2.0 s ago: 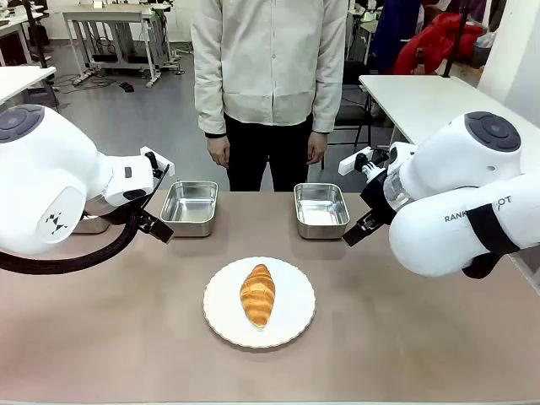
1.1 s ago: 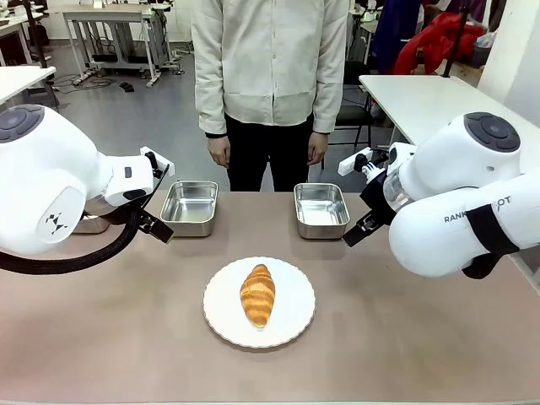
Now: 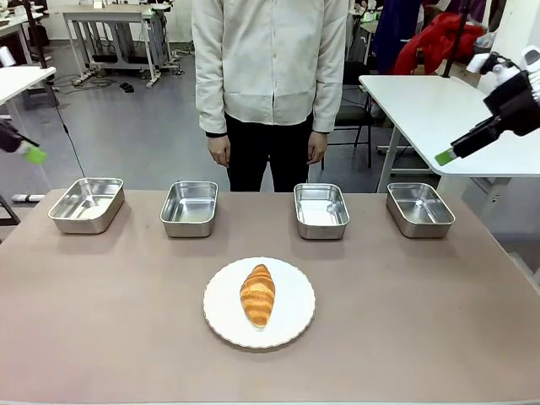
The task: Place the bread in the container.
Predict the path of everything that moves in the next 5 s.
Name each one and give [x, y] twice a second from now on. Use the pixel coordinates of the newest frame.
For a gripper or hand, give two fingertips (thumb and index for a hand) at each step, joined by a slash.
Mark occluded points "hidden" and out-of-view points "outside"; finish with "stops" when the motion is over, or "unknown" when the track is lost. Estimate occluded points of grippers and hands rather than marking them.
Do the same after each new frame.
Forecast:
robot's left gripper: [45, 165]/[41, 152] [38, 170]/[35, 157] [1, 135]/[1, 123] outside outside outside stops
robot's right gripper: [457, 148]/[442, 159] [459, 150]/[446, 163] [492, 109]/[480, 119] [523, 104]/[514, 109] [528, 100]/[519, 105] stops

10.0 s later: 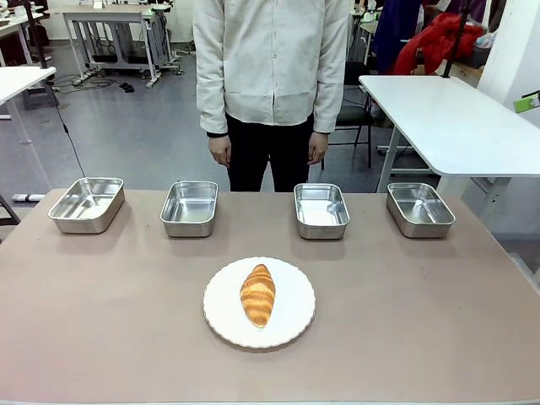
hand on the left: [228, 162]/[228, 167] [228, 162]/[228, 167] [232, 161]/[232, 166] [236, 160]/[236, 165] [241, 158]/[241, 163] [256, 156]/[256, 161] [254, 151]/[254, 157] [243, 153]/[243, 158] [234, 156]/[235, 162] [229, 157]/[230, 163] [228, 158]/[229, 164]
hand on the right: [310, 159]/[308, 165] [311, 160]/[309, 165] [311, 162]/[310, 169] [311, 165]/[313, 176] [311, 167]/[316, 183] stops
robot's right gripper: [528, 100]/[519, 104] [528, 100]/[519, 104] [528, 100]/[519, 104] [528, 100]/[519, 104] [528, 100]/[519, 104] [528, 100]/[519, 104] [528, 100]/[519, 104] [481, 84]/[468, 85] [382, 110]/[356, 112] [324, 171]/[287, 177] [317, 180]/[281, 186]

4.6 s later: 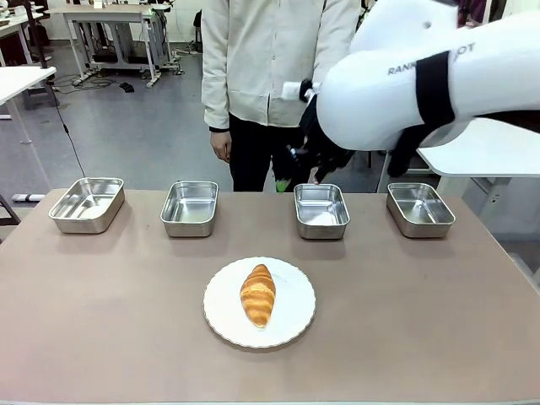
robot's right gripper: [316, 183]/[279, 189] [319, 178]/[283, 184] [302, 201]/[261, 206] [273, 250]/[228, 251] [281, 278]/[235, 277] [288, 296]/[243, 294] [284, 302]/[240, 299] [275, 304]/[232, 301] [281, 303]/[238, 302] [282, 301]/[242, 301] [267, 301]/[248, 301]

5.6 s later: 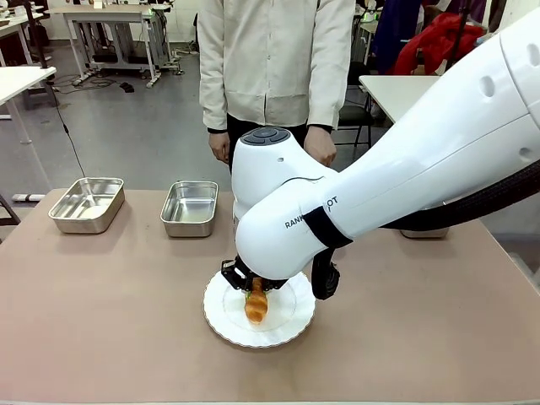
golden croissant: [256, 294] [278, 259] [300, 225] [322, 191] [322, 195] [322, 200] [323, 205] [323, 210] stops
hand on the right: [307, 167]/[316, 184] [307, 166]/[316, 184] [307, 165]/[316, 183] [306, 164]/[316, 183] [306, 164]/[316, 183] [306, 164]/[316, 183] [307, 164]/[316, 183] [307, 164]/[316, 183] [308, 164]/[316, 183] [308, 162]/[315, 178] [310, 157]/[314, 166]
robot's right gripper: [262, 299]/[251, 299] [268, 284]/[256, 283] [303, 218]/[292, 218] [327, 194]/[316, 194] [333, 204]/[314, 205] [332, 196]/[309, 197] [338, 192]/[305, 193] [337, 193]/[304, 194] [337, 193]/[304, 194] [353, 181]/[316, 181] [389, 206]/[345, 208]

